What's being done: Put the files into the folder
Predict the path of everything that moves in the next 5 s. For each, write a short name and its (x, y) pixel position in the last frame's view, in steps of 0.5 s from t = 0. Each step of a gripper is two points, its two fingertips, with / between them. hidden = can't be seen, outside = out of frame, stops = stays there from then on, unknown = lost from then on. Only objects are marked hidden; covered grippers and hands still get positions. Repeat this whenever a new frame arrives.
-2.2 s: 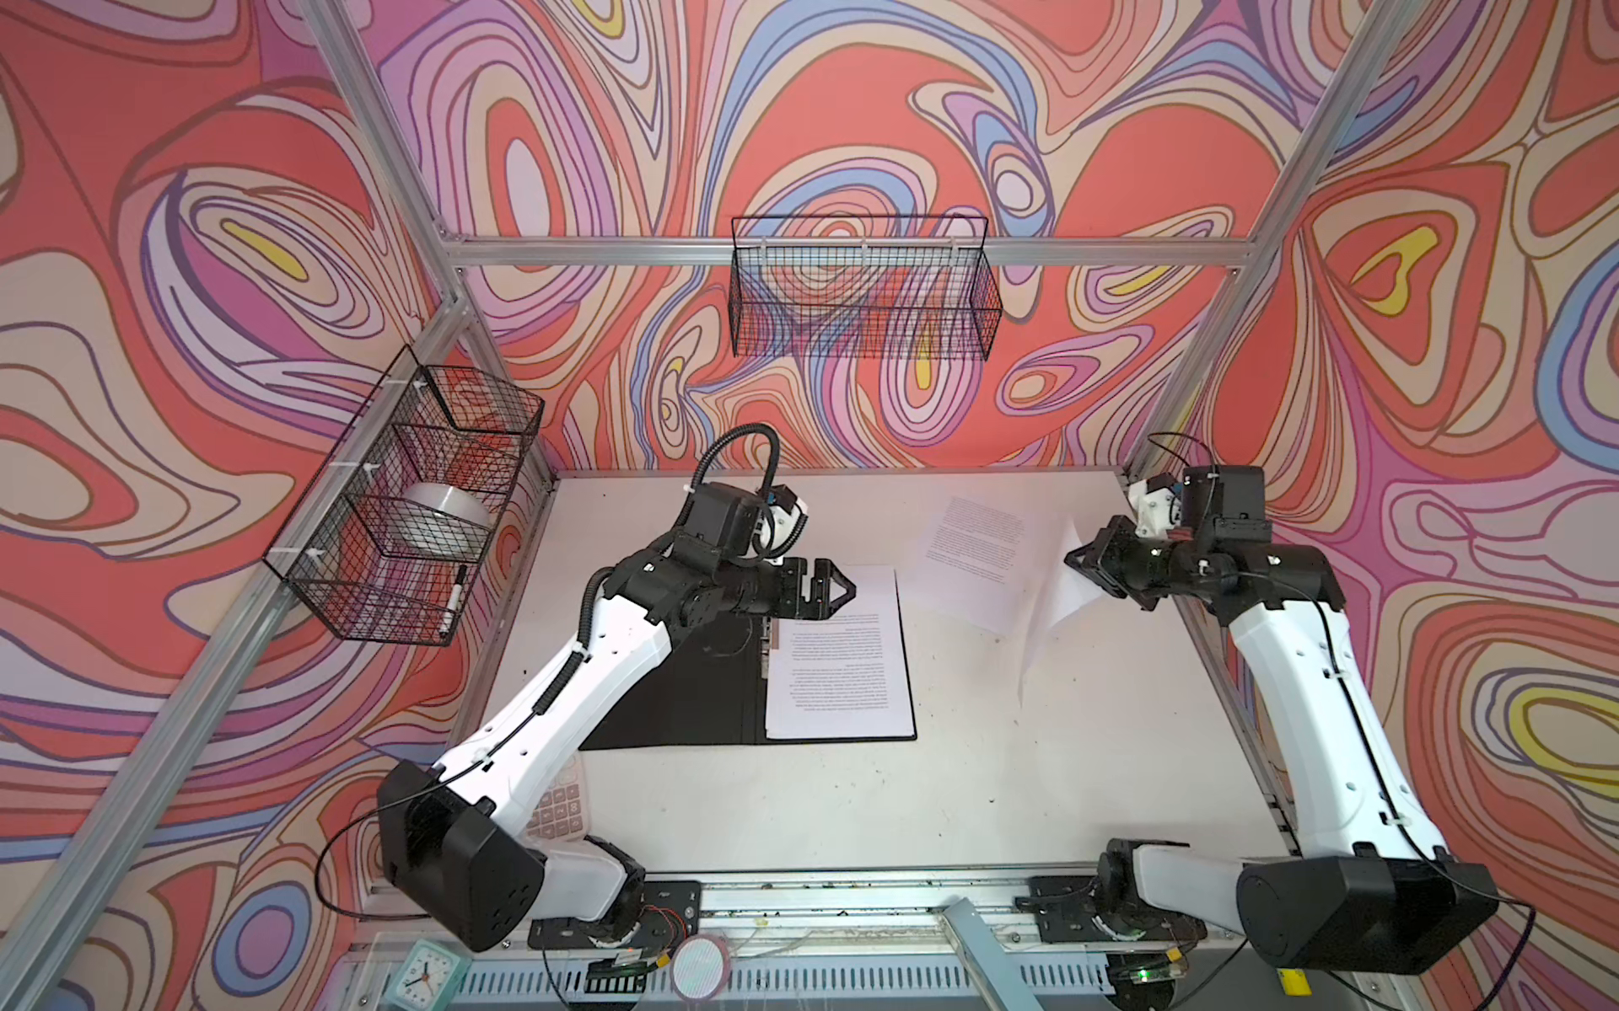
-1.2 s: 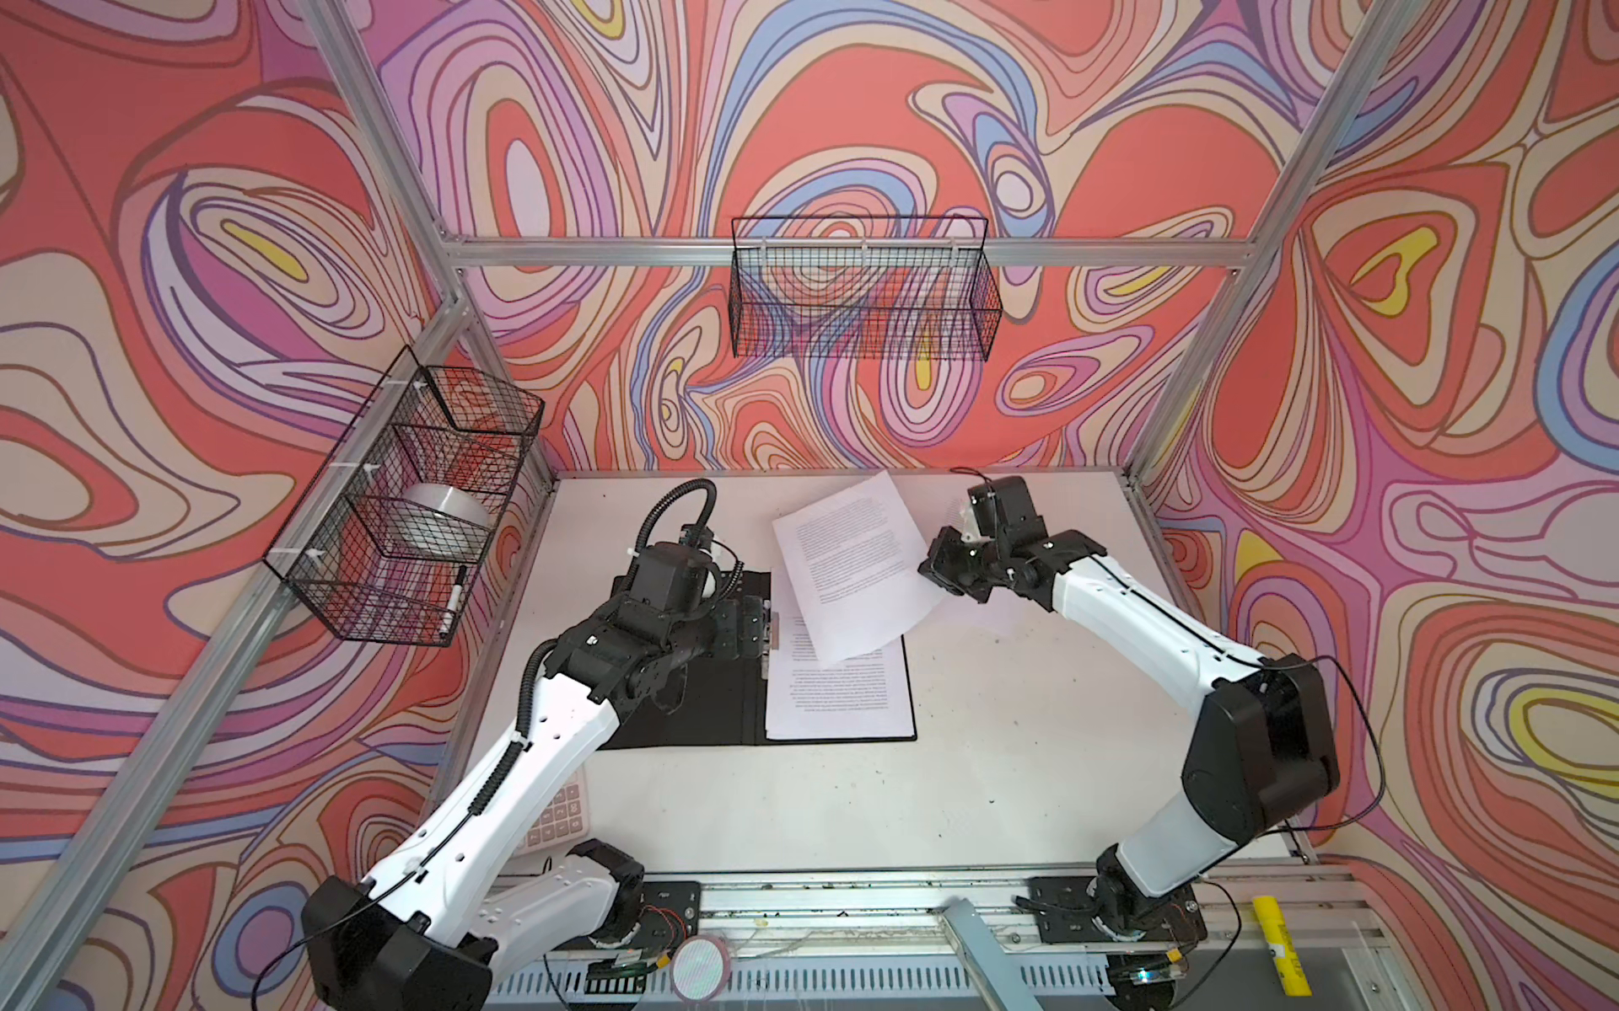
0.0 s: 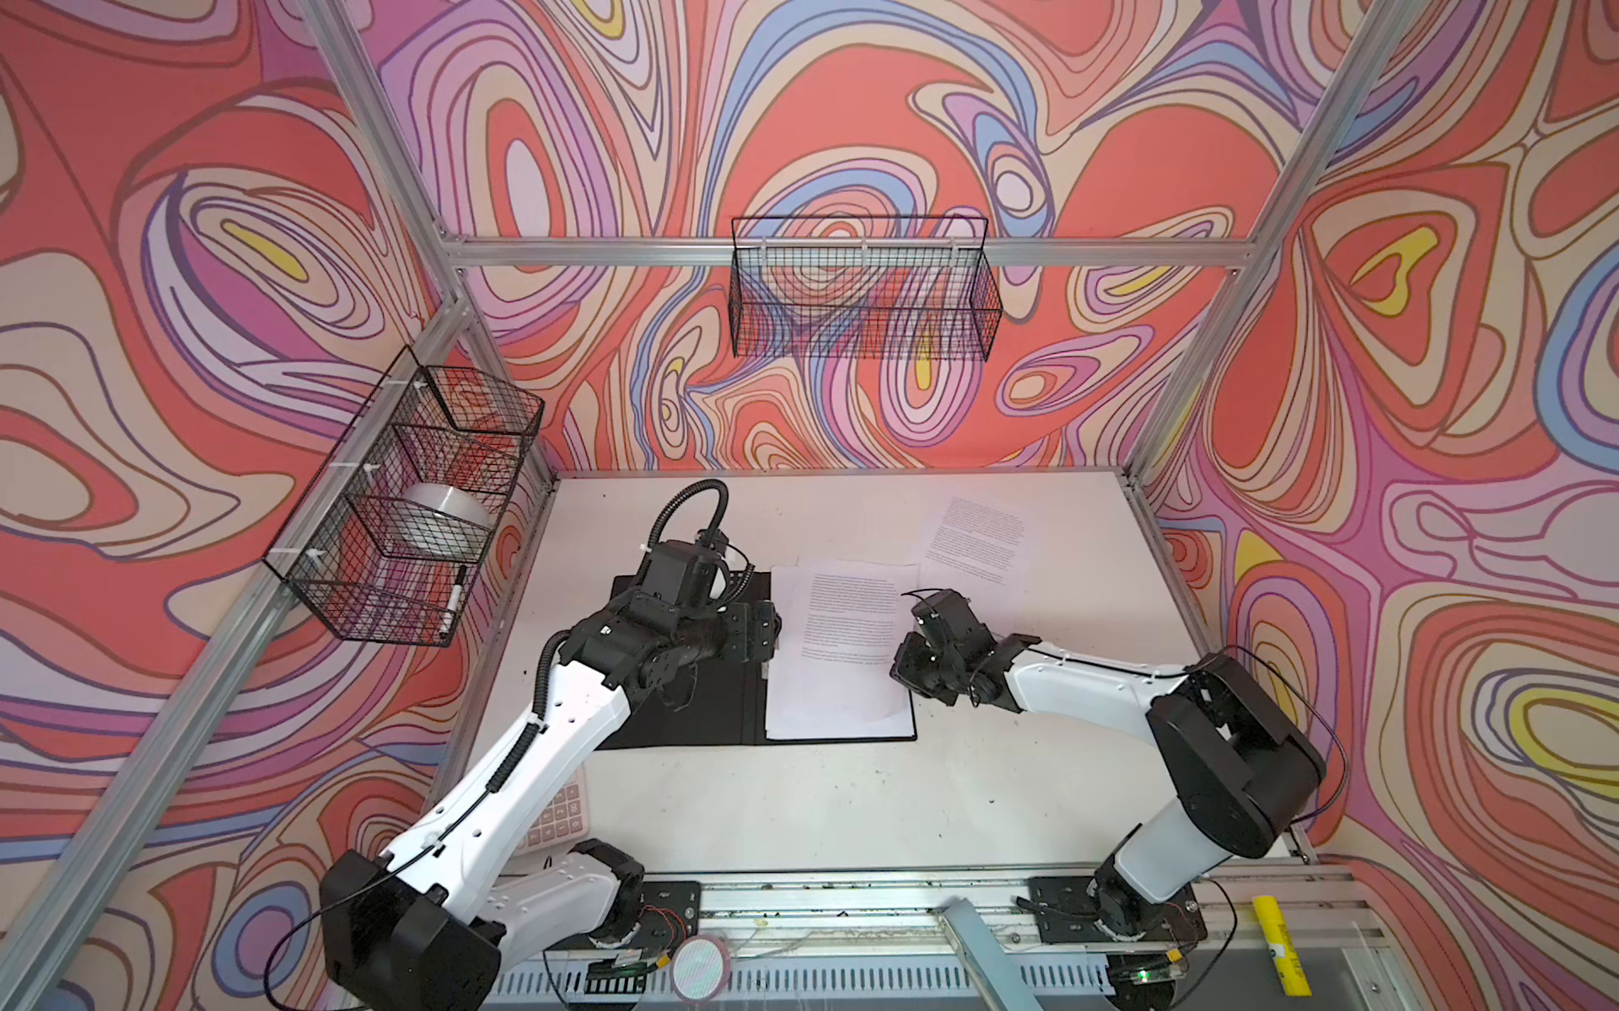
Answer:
robot's left gripper: (711, 620)/(778, 623) (713, 622)/(779, 625) (715, 624)/(780, 627) (716, 625)/(781, 628) (717, 626)/(782, 629) (718, 627)/(782, 630) (717, 627)/(782, 630) (717, 627)/(782, 629) (718, 627)/(782, 629) (745, 642)/(804, 642) (763, 639)/(819, 634)
robot's right gripper: (897, 669)/(897, 669) (896, 673)/(896, 673) (888, 667)/(889, 667) (888, 673)/(889, 673) (891, 677)/(891, 678) (885, 671)/(886, 672) (882, 674)/(894, 677) (879, 667)/(913, 676) (945, 573)/(997, 597) (956, 550)/(1001, 568) (906, 567)/(951, 578)

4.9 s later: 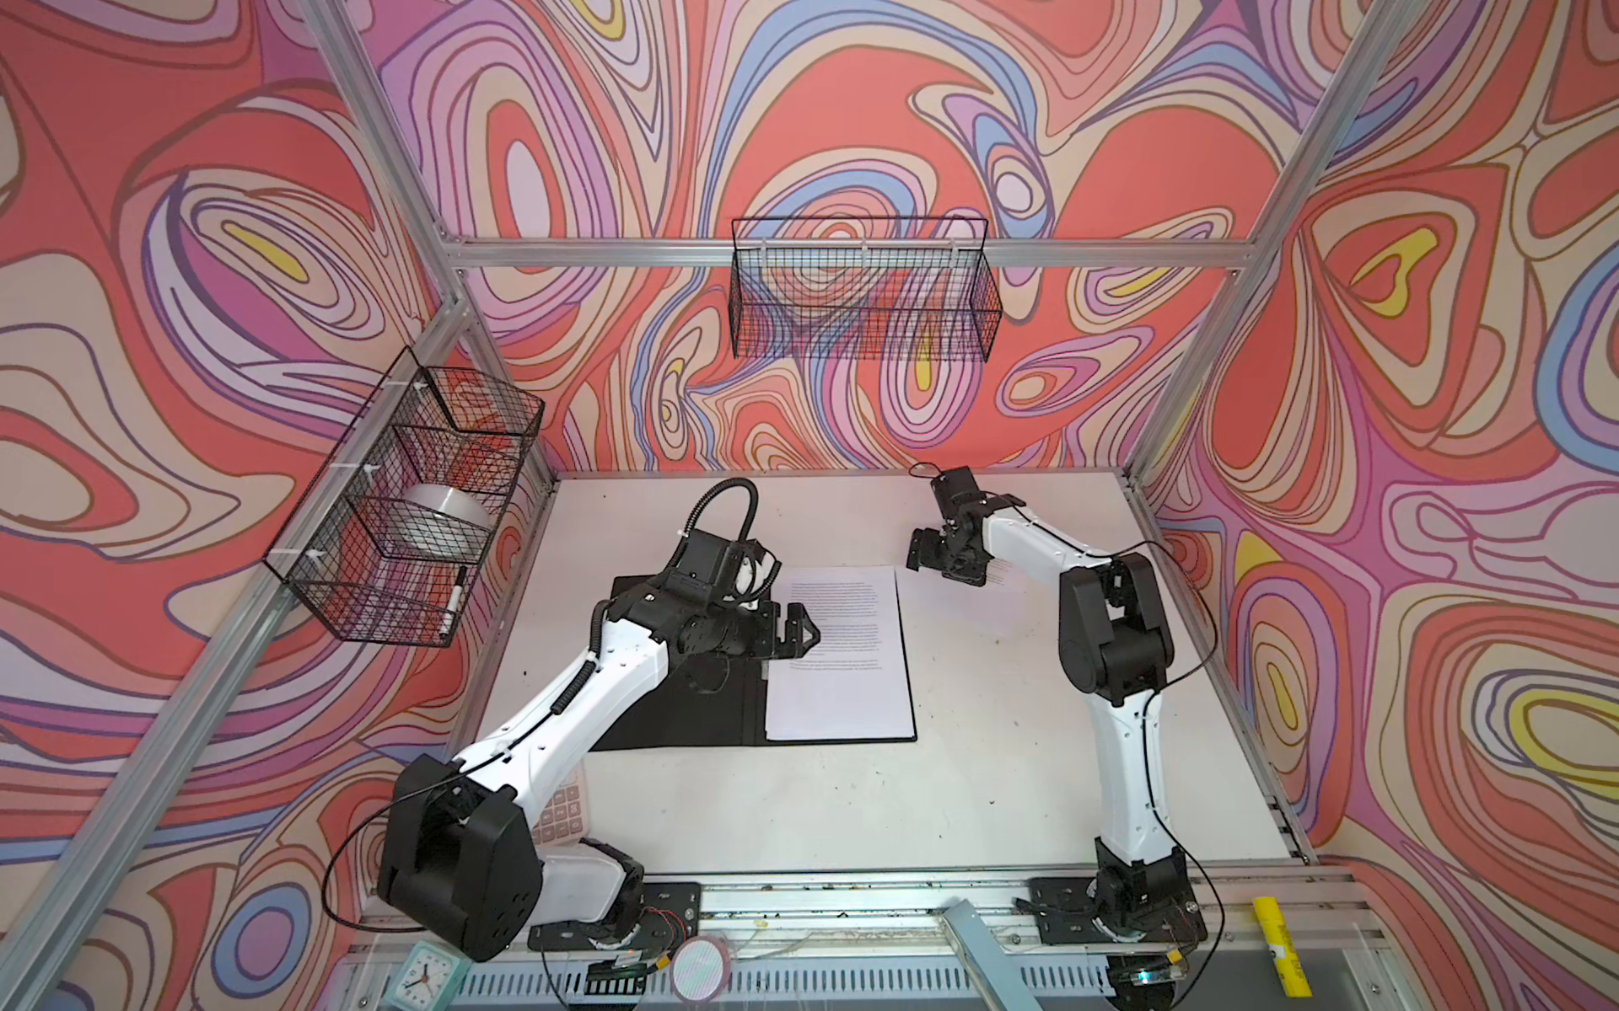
printed paper sheet: (966, 571) (982, 603) (1002, 650) stops
robot's left gripper: (760, 641)/(817, 636) (773, 620)/(828, 616) (832, 620)/(889, 627) (931, 660)/(989, 674) (981, 697)/(1036, 710) (975, 704)/(1029, 715) (950, 697)/(1002, 707) (940, 692)/(992, 702) stops
robot's right gripper: (913, 563)/(958, 575) (933, 597)/(977, 616) (952, 653)/(998, 680) (1030, 589)/(1067, 628) (1052, 577)/(1090, 621) (1047, 566)/(1085, 607) (1040, 552)/(1079, 588) (1026, 553)/(1063, 587) (1003, 566)/(1038, 598) (994, 615)/(1024, 657) (1007, 605)/(1033, 641)

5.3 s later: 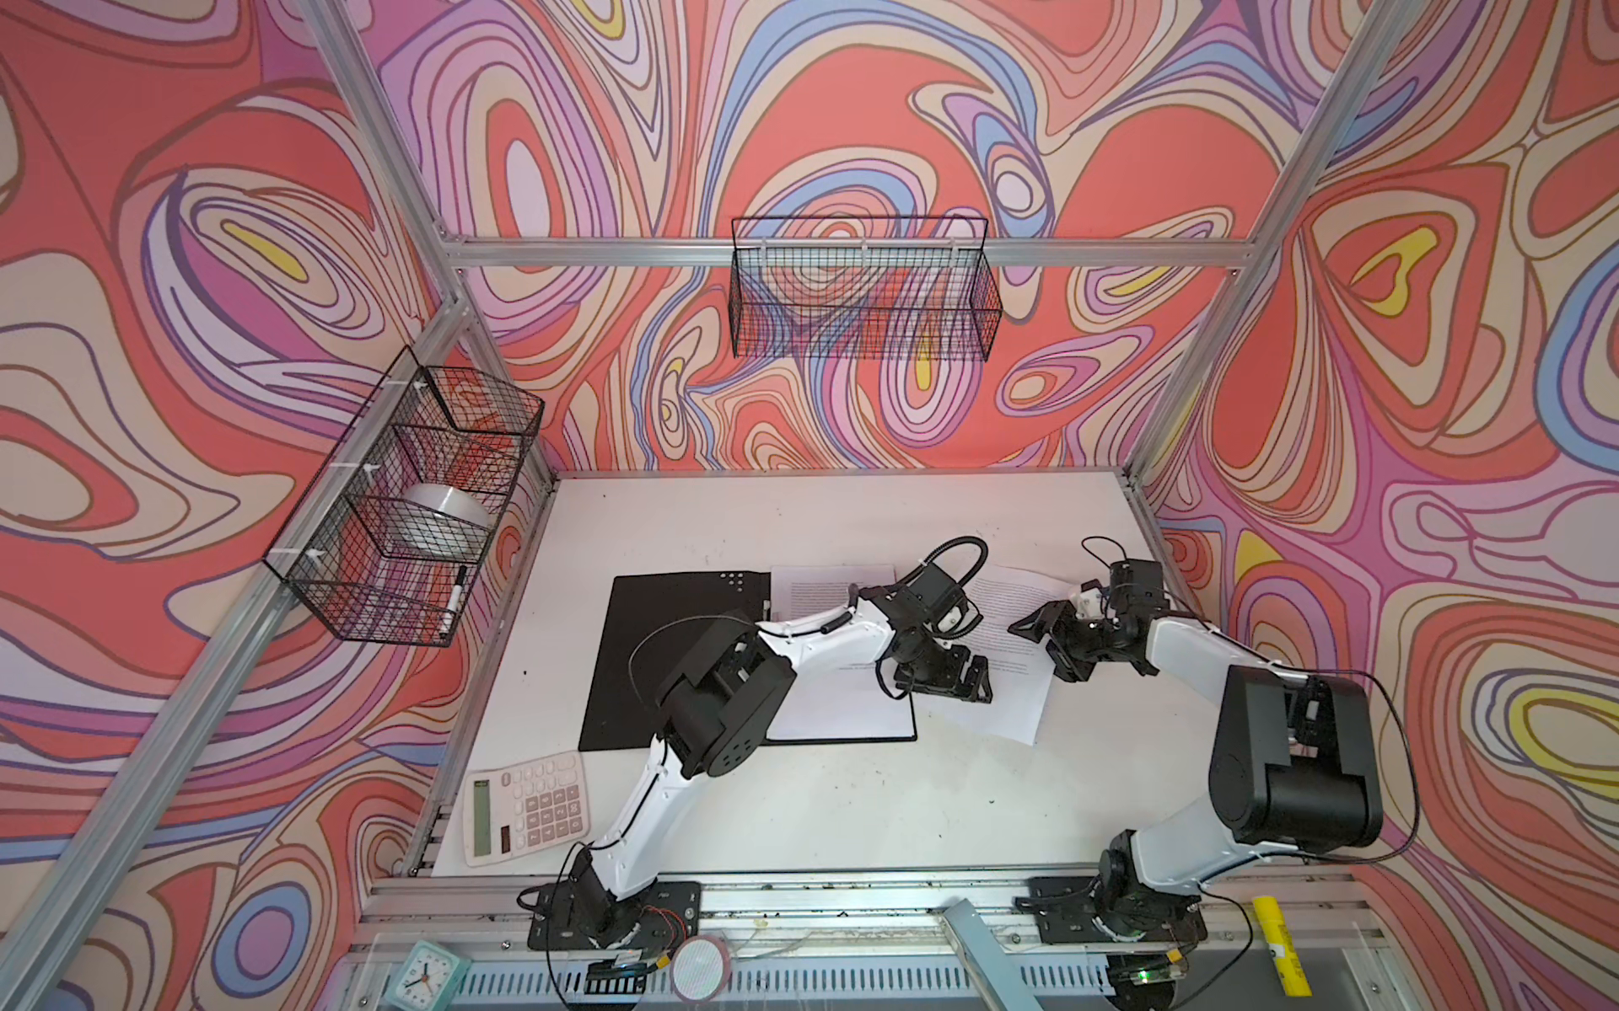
printed paper sheet: (994, 652) (997, 648) (997, 649) (997, 652) (1017, 619) (962, 574) (912, 547) (882, 589) (860, 637) (850, 643) (840, 650)
robot's left gripper: (938, 692)/(988, 700) (938, 692)/(988, 699) (938, 692)/(988, 699) (953, 672)/(1004, 676) (883, 598)/(940, 602) (758, 615)/(822, 636) (708, 615)/(774, 623) stops
robot's right gripper: (1010, 628)/(1028, 654) (1021, 637)/(1028, 646) (1028, 650)/(1029, 651) (1034, 656)/(1035, 656) (1050, 614)/(1051, 615) (1019, 541)/(1020, 541) (878, 517)/(879, 517) (866, 540)/(867, 540) (903, 633)/(903, 633) (881, 641)/(882, 641) (881, 643)/(881, 643)

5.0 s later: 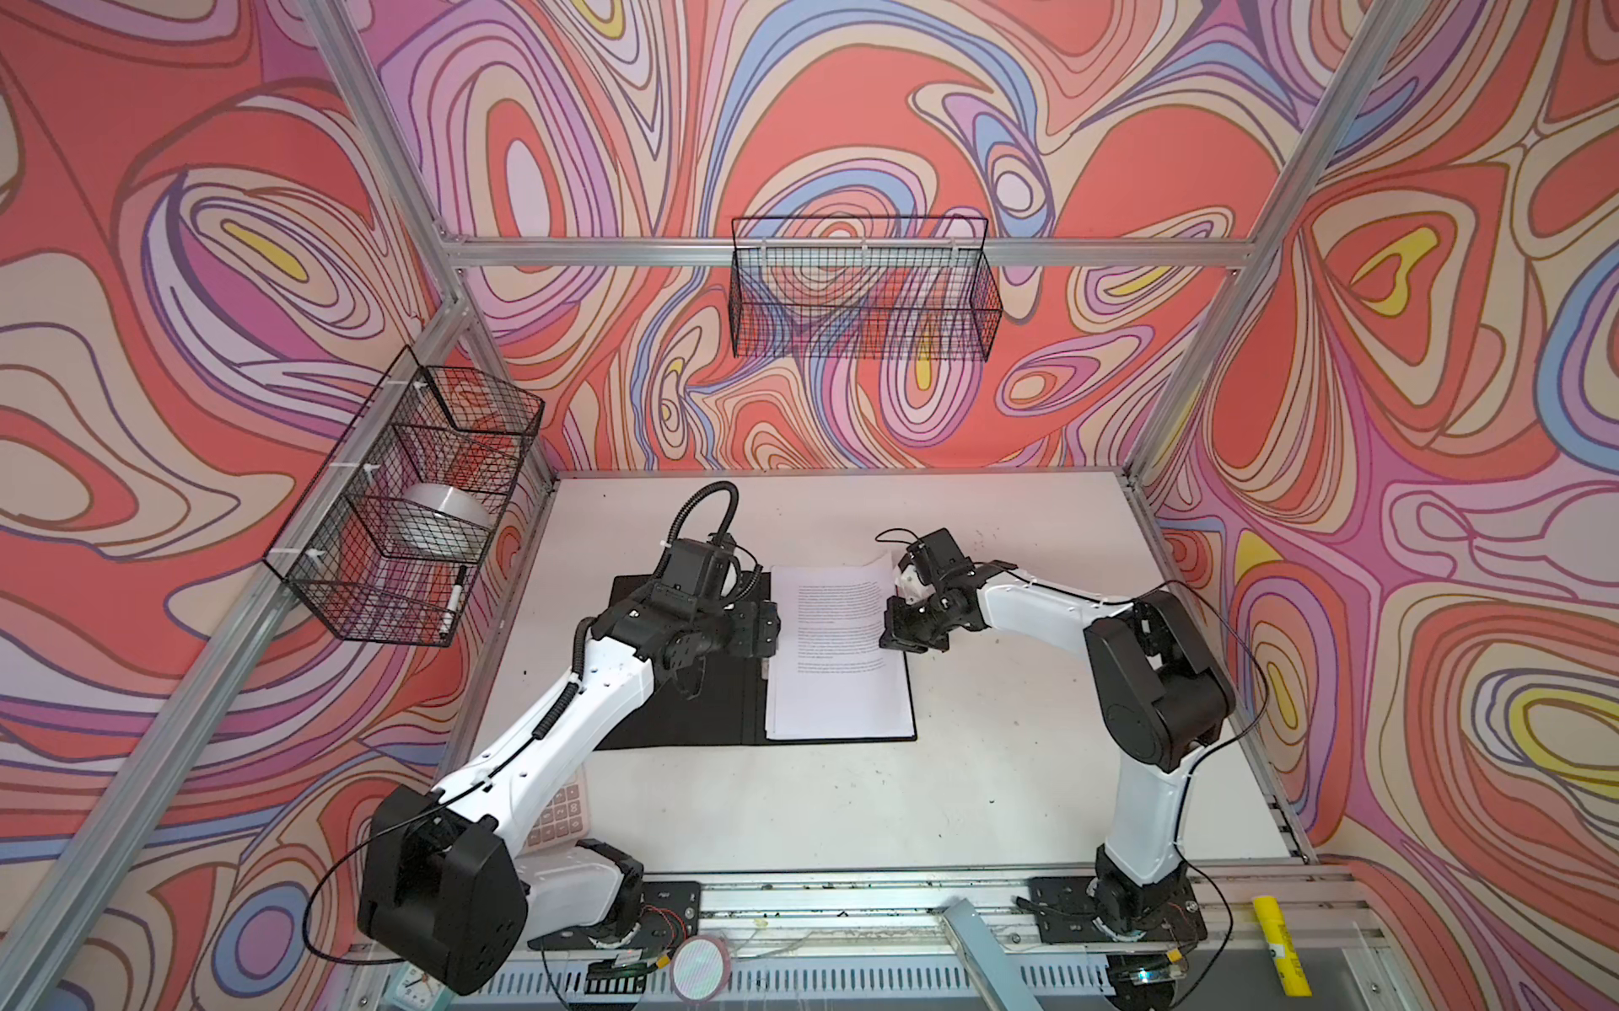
robot's left gripper: (713, 621)/(777, 625) (715, 624)/(779, 626) (716, 623)/(780, 626) (718, 624)/(780, 626) (731, 626)/(774, 626) (766, 634)/(793, 631) (771, 641)/(792, 638) (770, 645)/(788, 642) (776, 640)/(786, 638) (808, 630)/(815, 628) (816, 626)/(828, 623)
robot's right gripper: (881, 643)/(881, 643) (876, 645)/(876, 645) (871, 644)/(871, 644) (870, 644)/(871, 644) (864, 641)/(895, 651) (879, 617)/(931, 629) (899, 616)/(950, 631) (904, 615)/(953, 633) (905, 615)/(953, 633) (922, 610)/(970, 631) (935, 601)/(982, 625)

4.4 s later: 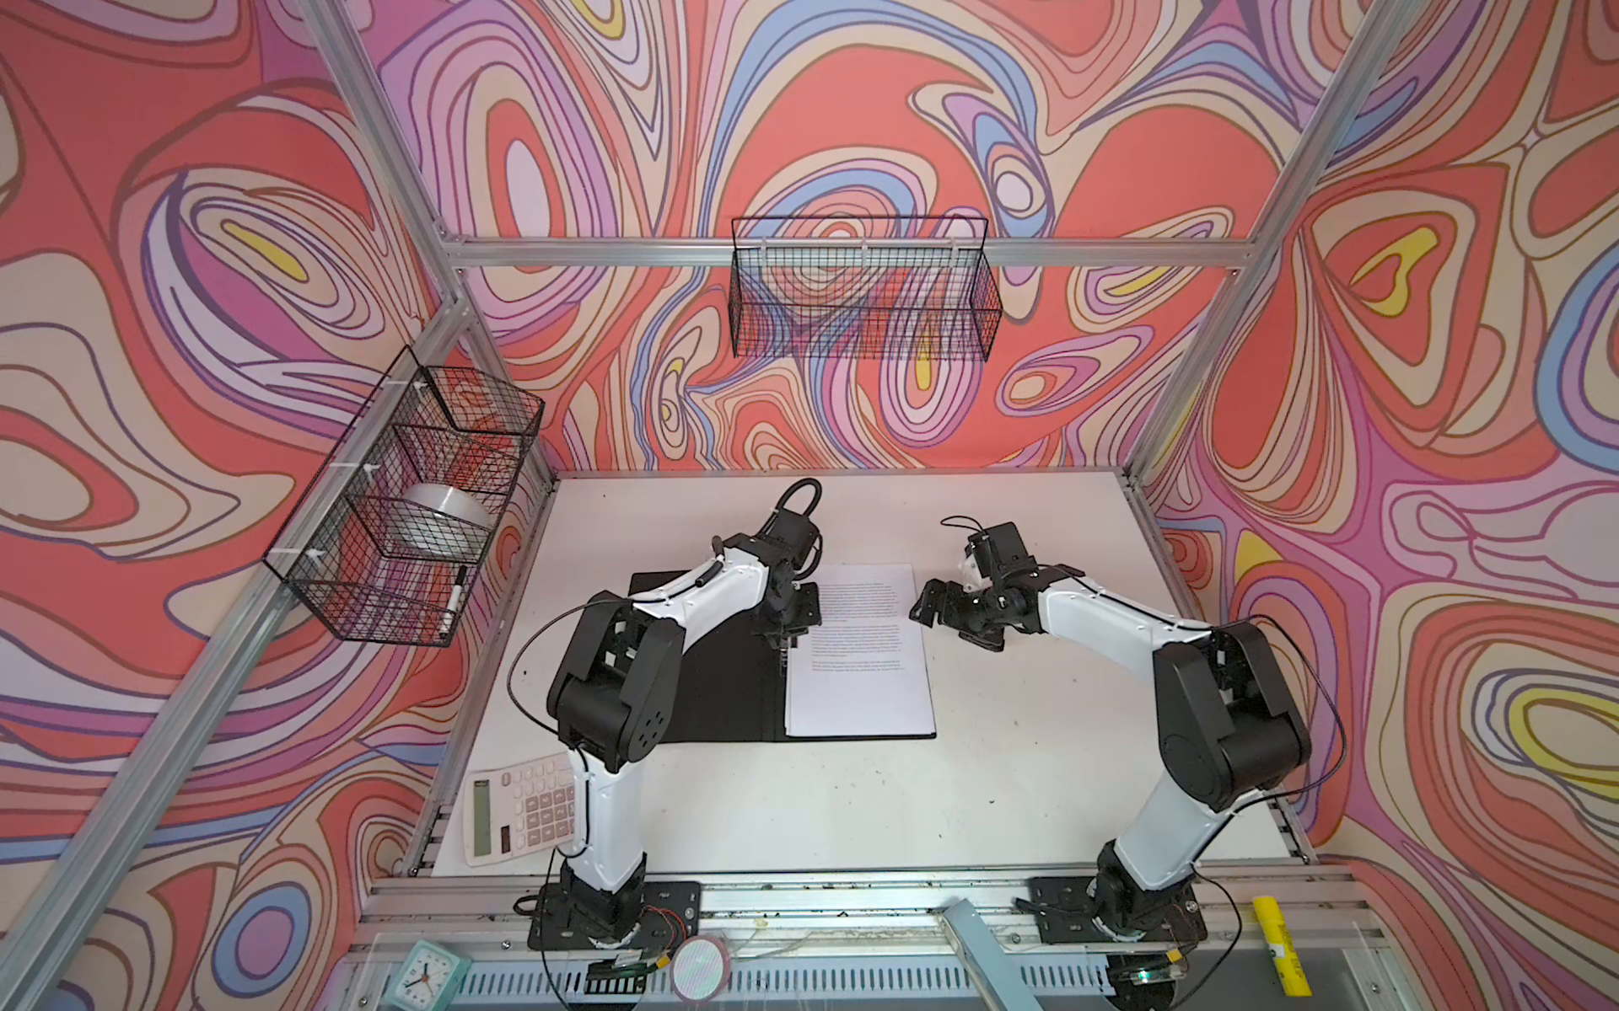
printed paper sheet: (858, 647) (858, 647) (858, 647) (858, 647) (863, 648) (885, 650) (930, 650) (949, 650) stops
black folder: (769, 655) (769, 655) (769, 655) (769, 655) (775, 655) (799, 655) (844, 656) (863, 657) stops
robot's left gripper: (799, 631)/(806, 630) (826, 631)/(836, 629) (764, 630)/(787, 622) (768, 640)/(820, 620) (784, 642)/(834, 621) (808, 644)/(858, 623) (856, 644)/(905, 622) (865, 641)/(913, 617) (775, 671)/(815, 635) (761, 680)/(798, 643) (761, 680)/(797, 642)
robot's right gripper: (912, 613)/(960, 633) (940, 602)/(987, 626) (920, 603)/(964, 625) (918, 604)/(963, 627) (918, 602)/(961, 627) (917, 583)/(953, 612) (967, 565)/(998, 599) (986, 567)/(1025, 600) (865, 553)/(905, 569) (833, 583)/(872, 596) (828, 587)/(864, 601)

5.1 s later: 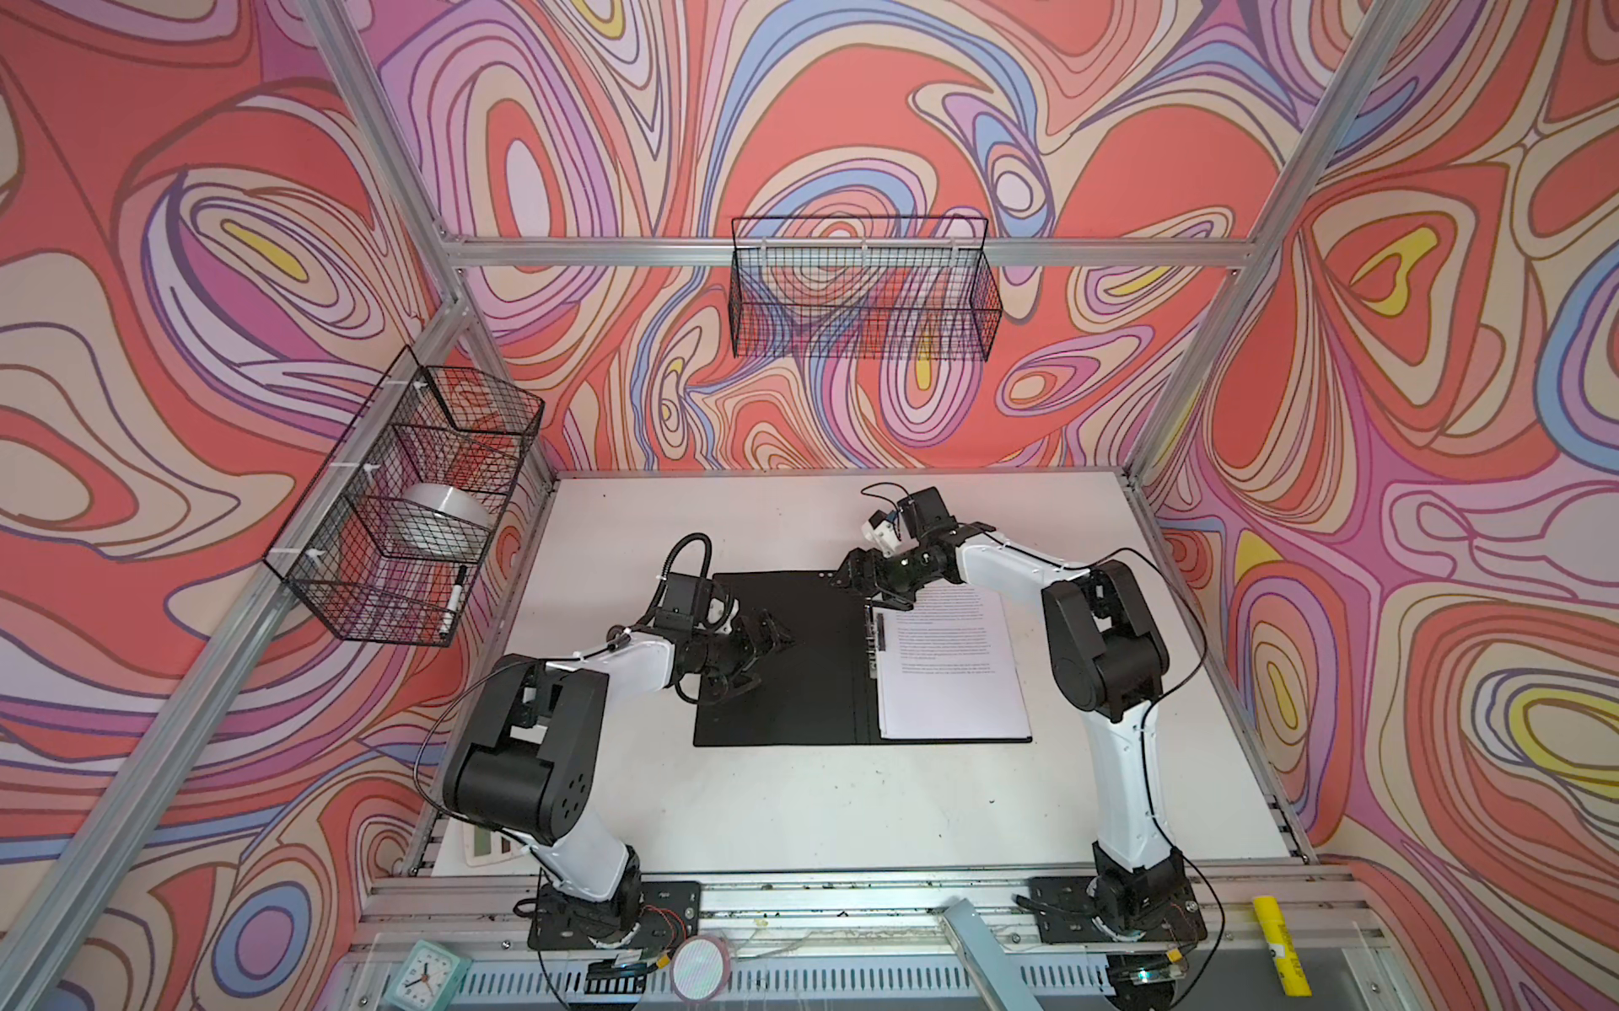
robot's right gripper: (827, 587)/(863, 601) (827, 593)/(862, 607) (843, 623)/(881, 638) (860, 611)/(883, 635) (862, 629)/(870, 640) (864, 639)/(869, 646) (860, 629)/(866, 640) (861, 630)/(868, 640) (867, 632)/(871, 638) (870, 637)/(870, 638) (879, 650)/(879, 651)

